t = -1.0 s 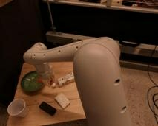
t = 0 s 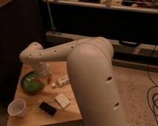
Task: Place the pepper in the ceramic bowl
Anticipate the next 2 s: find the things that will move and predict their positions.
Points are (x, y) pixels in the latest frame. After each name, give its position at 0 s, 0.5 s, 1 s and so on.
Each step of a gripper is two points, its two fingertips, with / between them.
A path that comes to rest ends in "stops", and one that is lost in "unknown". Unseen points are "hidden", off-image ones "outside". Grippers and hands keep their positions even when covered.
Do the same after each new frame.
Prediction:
small red pepper: (39, 80) (38, 76) (35, 78) (33, 80) (33, 83)
robot's right gripper: (48, 82)/(49, 81) (46, 75)/(47, 75) (42, 81)/(43, 80) (43, 80)/(44, 80) (40, 85)/(44, 79)

